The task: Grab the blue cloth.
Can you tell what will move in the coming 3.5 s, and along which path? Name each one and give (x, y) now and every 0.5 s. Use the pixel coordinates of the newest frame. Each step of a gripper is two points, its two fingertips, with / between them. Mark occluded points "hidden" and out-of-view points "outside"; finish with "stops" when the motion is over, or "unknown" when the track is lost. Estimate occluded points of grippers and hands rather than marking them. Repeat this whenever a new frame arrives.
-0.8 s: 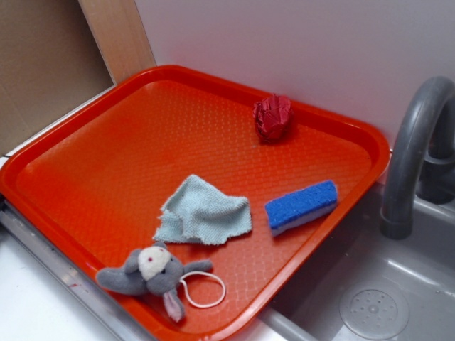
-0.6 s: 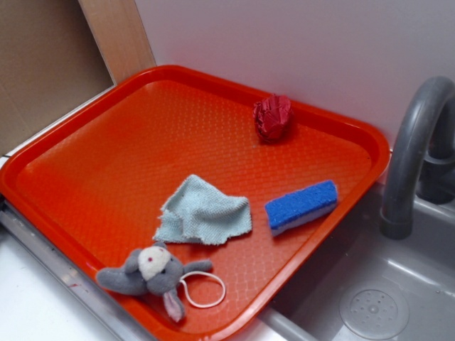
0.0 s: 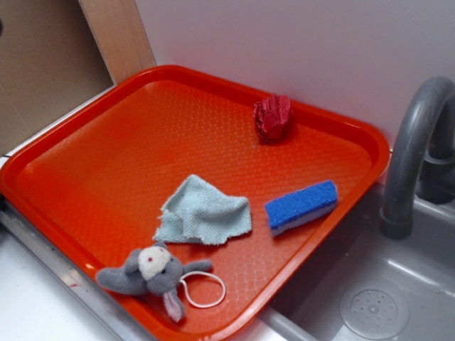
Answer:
light blue cloth: (203, 214) (203, 214) (203, 214) (206, 217) (200, 204) (184, 167) (118, 88) (55, 18)
robot's right gripper: outside (67, 67)/(83, 74) (137, 158)/(158, 179) (179, 197)/(211, 227) (198, 216)/(228, 249) (187, 178)/(200, 190) (98, 38)/(110, 41) outside

